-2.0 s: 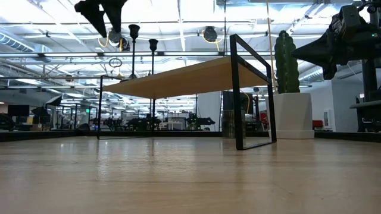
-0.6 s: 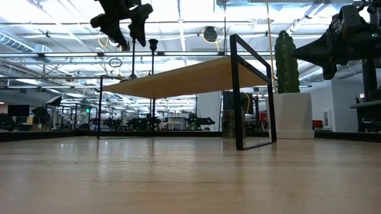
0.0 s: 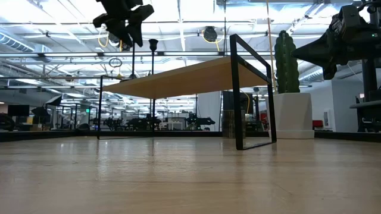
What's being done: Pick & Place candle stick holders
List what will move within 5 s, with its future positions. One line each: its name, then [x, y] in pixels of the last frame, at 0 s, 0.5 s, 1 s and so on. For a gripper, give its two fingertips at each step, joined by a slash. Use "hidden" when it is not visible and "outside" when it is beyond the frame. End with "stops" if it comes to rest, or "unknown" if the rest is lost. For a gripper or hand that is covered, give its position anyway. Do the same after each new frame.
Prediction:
robot's left gripper: [133, 47]/[142, 46] [136, 45]/[139, 45] [138, 39]/[141, 39] [133, 38]/[135, 38] [131, 40]/[134, 39] [128, 41]/[132, 41] [128, 46]/[133, 45] [130, 48]/[134, 47] [130, 48]/[135, 47] [133, 51]/[137, 50] [133, 51]/[137, 50]

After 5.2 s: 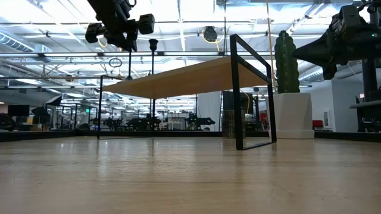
robot's left gripper: [133, 51]/[137, 50] [133, 51]/[137, 50] [133, 50]/[137, 50] [133, 50]/[137, 50] [133, 50]/[137, 50] [128, 52]/[141, 49] [124, 45]/[147, 41] [119, 26]/[140, 19] [127, 9]/outside outside outside

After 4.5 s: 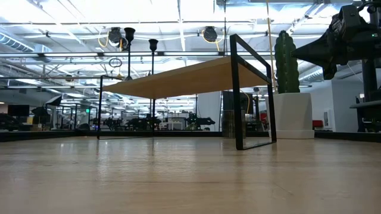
robot's left gripper: outside outside outside [87, 22]/outside [84, 42]/[87, 5] [86, 42]/[90, 10] [88, 44]/[95, 14] stops
robot's right gripper: [291, 54]/[291, 54] [291, 51]/[291, 52] [300, 13]/[300, 13] outside outside outside outside stops

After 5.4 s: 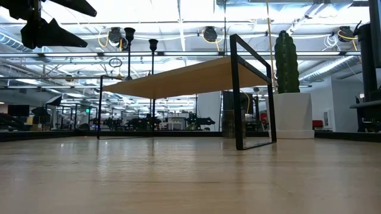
robot's left gripper: [88, 44]/[95, 14] [88, 44]/[95, 14] [88, 44]/[95, 14] [88, 43]/[96, 13] [88, 43]/[96, 14] [91, 43]/[99, 13] [94, 46]/[105, 16] [96, 46]/[106, 14] [99, 45]/[110, 15] [106, 46]/[119, 17] [107, 48]/[119, 19]

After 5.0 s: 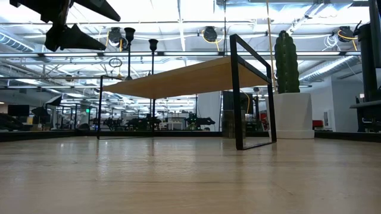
black candlestick holder: hidden hidden hidden hidden hidden [189, 1] [188, 9] [191, 15] [195, 17] stops
robot's left gripper: [107, 48]/[119, 19] [107, 48]/[119, 19] [107, 48]/[119, 19] [107, 47]/[120, 19] [112, 40]/[124, 6] [117, 33]/outside [128, 15]/outside [140, 7]/outside outside outside [214, 7]/outside
robot's right gripper: outside outside outside outside outside outside outside outside [226, 0]/[226, 1] stops

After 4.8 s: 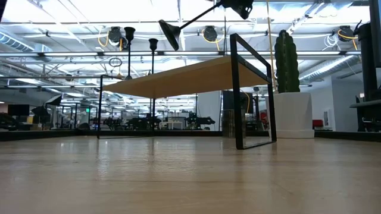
black candlestick holder: [195, 19] [193, 16] [190, 16] [187, 22] [183, 30] [184, 32] [185, 33] [185, 30] [181, 21] [173, 9] [166, 8]
robot's left gripper: outside [214, 10]/outside [209, 13]/[236, 2] [214, 24]/[239, 12] [219, 33]/[237, 24] [226, 34]/[228, 33] [225, 35]/[226, 34] [224, 34]/[225, 34] [220, 23]/[220, 23] [207, 8]/[208, 7] outside
robot's right gripper: [224, 4]/[224, 4] [225, 1]/[225, 2] outside/[222, 1] outside [216, 12]/[216, 12] [218, 14]/[218, 14] [217, 14]/[216, 16] [215, 11]/[214, 15] outside/[215, 6] outside/[230, 1] outside

